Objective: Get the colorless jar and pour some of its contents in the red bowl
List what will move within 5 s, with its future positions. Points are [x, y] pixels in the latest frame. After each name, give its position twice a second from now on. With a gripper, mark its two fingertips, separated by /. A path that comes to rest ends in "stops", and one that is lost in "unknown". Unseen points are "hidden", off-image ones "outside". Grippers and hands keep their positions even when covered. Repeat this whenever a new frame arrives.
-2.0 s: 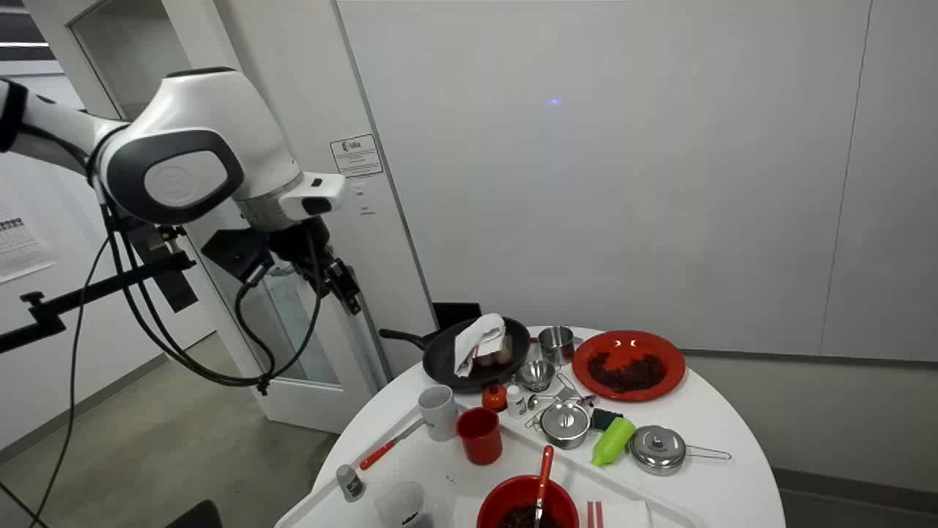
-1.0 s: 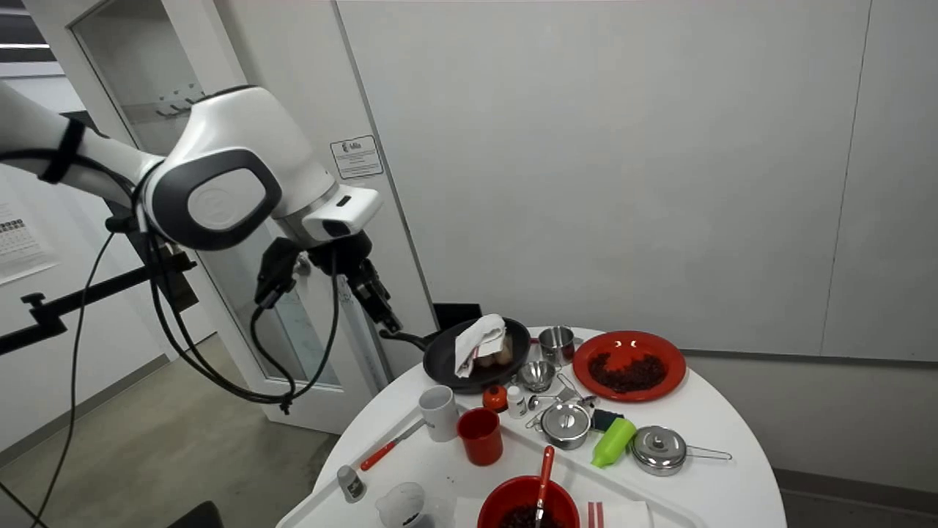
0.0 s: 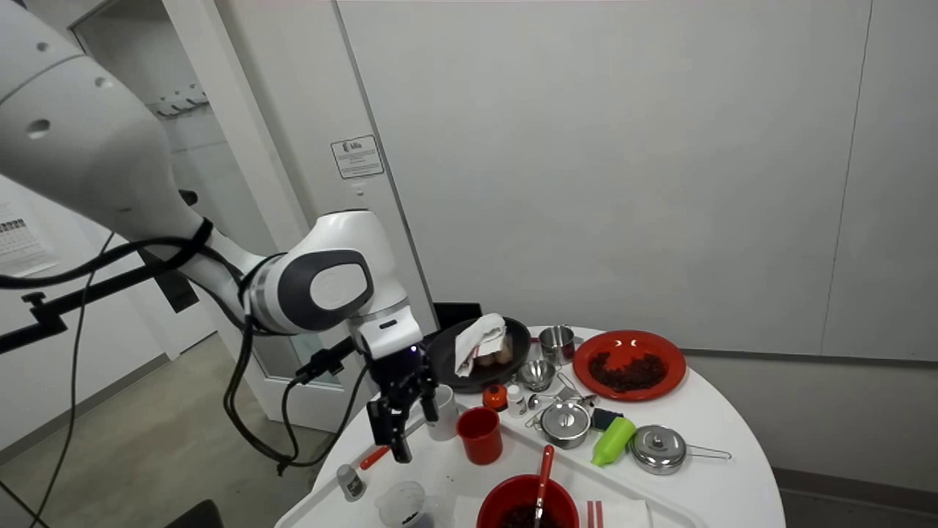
clear plastic jar: [406, 510] [406, 510] [406, 510] [406, 510] [406, 510] [406, 510] [409, 504] [413, 493] [428, 464] [464, 449] [508, 470]
gripper: [409, 460]/[434, 422] [404, 470]/[429, 434] [413, 490]/[442, 453] [435, 499]/[452, 456] [433, 513]/[441, 466] outside/[435, 488] [433, 520]/[435, 500] [438, 499]/[439, 486] [451, 452]/[451, 440] [486, 430]/[488, 418] [533, 459]/[539, 445]

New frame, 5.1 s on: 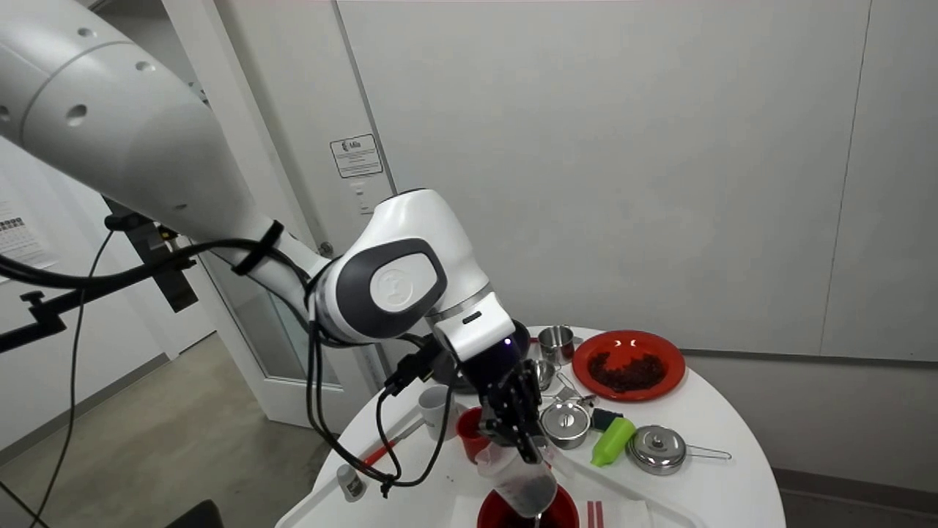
clear plastic jar: [519, 478] [519, 473] [527, 477] [544, 480] [556, 466] [563, 445] [563, 439] [564, 433] [554, 461] [544, 491] [519, 491]
gripper: [538, 461]/[544, 447] [526, 447]/[533, 435] [517, 445]/[527, 434] [530, 447]/[542, 436] [535, 431]/[547, 420] [536, 409]/[548, 397] [539, 387]/[550, 376] [533, 391]/[545, 380] [525, 422]/[538, 411] [527, 455]/[539, 445] [517, 463]/[527, 454]

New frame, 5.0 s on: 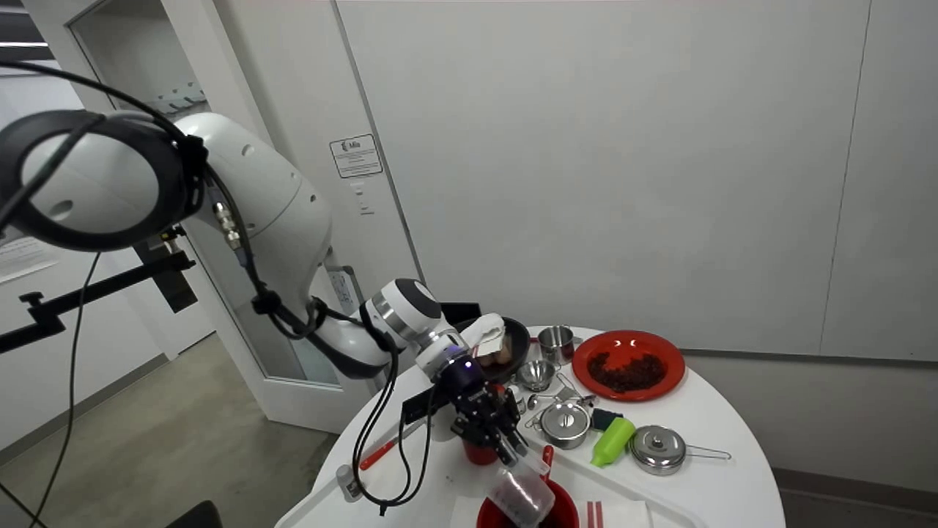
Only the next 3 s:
clear plastic jar: [519, 491] [481, 478] [443, 472] [416, 479] [409, 486] [414, 496] [416, 502]
gripper: [517, 463]/[527, 454] [492, 452]/[500, 445] [464, 446]/[468, 438] [440, 466]/[442, 458] [439, 474]/[440, 465] [447, 488]/[449, 478] [446, 494]/[449, 474]

